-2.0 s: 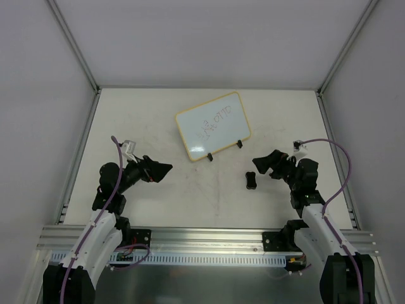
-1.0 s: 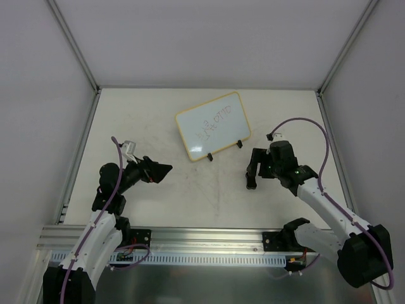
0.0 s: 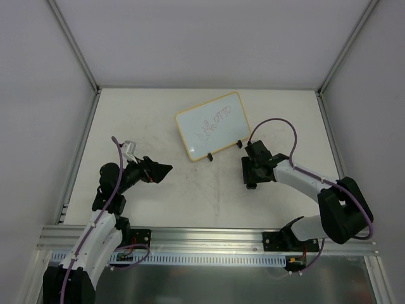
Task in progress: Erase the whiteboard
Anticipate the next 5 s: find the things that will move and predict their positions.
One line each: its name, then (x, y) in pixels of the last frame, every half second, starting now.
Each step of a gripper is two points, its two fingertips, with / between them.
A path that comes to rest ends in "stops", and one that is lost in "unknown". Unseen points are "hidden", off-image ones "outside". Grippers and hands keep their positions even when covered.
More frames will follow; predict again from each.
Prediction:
black eraser: (251, 181) (252, 181) (251, 178) (239, 156) (226, 141) (215, 133) (214, 129) (213, 128) (213, 129) (211, 130) (208, 133)
robot's left gripper: (159, 163)/(171, 166) (159, 162)/(171, 166) (159, 162)/(171, 166) (157, 154)/(170, 155) (159, 133)/(172, 134) (161, 122)/(171, 122) (169, 118)/(175, 118) (181, 123)/(186, 125) (183, 125)/(187, 128) (186, 129)/(188, 130) (187, 130)/(188, 131)
robot's right gripper: (245, 181)/(256, 180) (245, 180)/(254, 179) (247, 178)/(252, 178) (237, 154)/(242, 153) (224, 139)/(229, 138) (212, 131)/(217, 130) (212, 128)/(216, 126) (211, 127)/(216, 126) (211, 129)/(216, 127) (210, 131)/(214, 130) (208, 133)/(212, 131)

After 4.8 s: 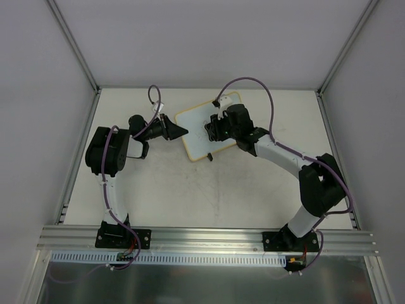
black eraser: (210, 132) (205, 135) (201, 136) (199, 132) (199, 143) (199, 146) (198, 136) (197, 124) (201, 130) (203, 133) (204, 121)
robot's right gripper: (208, 132)/(212, 130) (205, 136)/(209, 134) (200, 135)/(204, 133) (197, 132)/(201, 129) (195, 141)/(199, 139) (198, 151)/(202, 149) (196, 137)/(200, 136) (195, 124)/(199, 123) (201, 135)/(205, 133) (201, 135)/(205, 133) (202, 120)/(207, 119)

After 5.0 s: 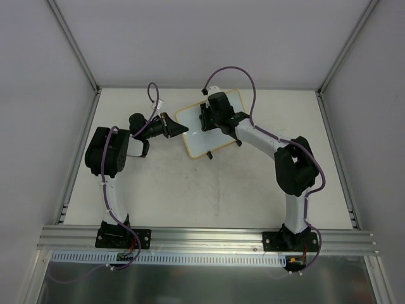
black eraser: (204, 121) (206, 121) (209, 131) (206, 135) (200, 140) (203, 139) (217, 133) (229, 124) (225, 120) (206, 126) (202, 129)
robot's right gripper: (202, 122)/(206, 121) (203, 117)/(208, 116) (206, 132)/(211, 131) (205, 135)/(209, 134) (194, 142)/(199, 140) (197, 142)/(201, 140) (217, 132)/(221, 131) (228, 122)/(233, 121) (225, 121)/(230, 120) (200, 128)/(204, 127) (196, 131)/(200, 129)

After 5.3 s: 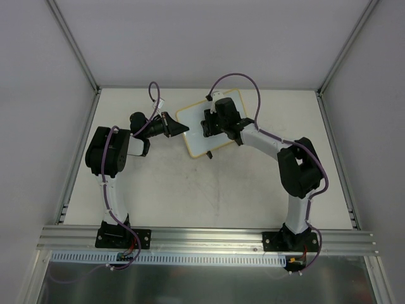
black eraser: (206, 127) (221, 122) (216, 124) (198, 132) (212, 122) (244, 113) (238, 109) (208, 116) (203, 118) (227, 111) (237, 109)
robot's right gripper: (205, 128)/(209, 127) (221, 122)/(225, 121) (211, 126)/(215, 125) (192, 135)/(196, 133) (208, 123)/(212, 122) (240, 111)/(244, 111) (235, 107)/(240, 107) (205, 115)/(209, 114) (198, 119)/(202, 117) (225, 110)/(229, 110) (237, 107)/(241, 107)

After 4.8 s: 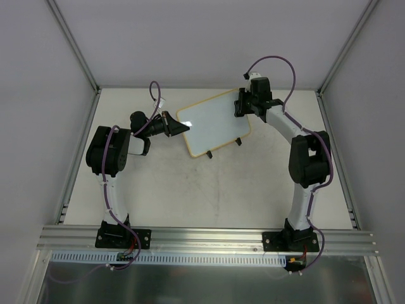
black eraser: (239, 108) (234, 110) (196, 119) (189, 122) (203, 128) (224, 148) (244, 169) (249, 176) stops
robot's left gripper: (190, 128)/(190, 128) (190, 128)/(190, 128) (190, 128)/(190, 128) (190, 128)/(190, 128) (190, 128)/(190, 128) (190, 128)/(190, 129) (189, 129)/(190, 130) (186, 130)/(189, 131) (182, 134)/(185, 134) (178, 133)/(181, 134) (160, 131)/(171, 133)
robot's right gripper: (237, 107)/(241, 107) (230, 109)/(235, 109) (194, 119)/(198, 118) (187, 122)/(191, 121) (198, 125)/(202, 123) (222, 154)/(226, 153) (241, 167)/(246, 167) (243, 175)/(251, 174) (239, 176)/(258, 174) (243, 161)/(264, 159) (246, 162)/(267, 159)

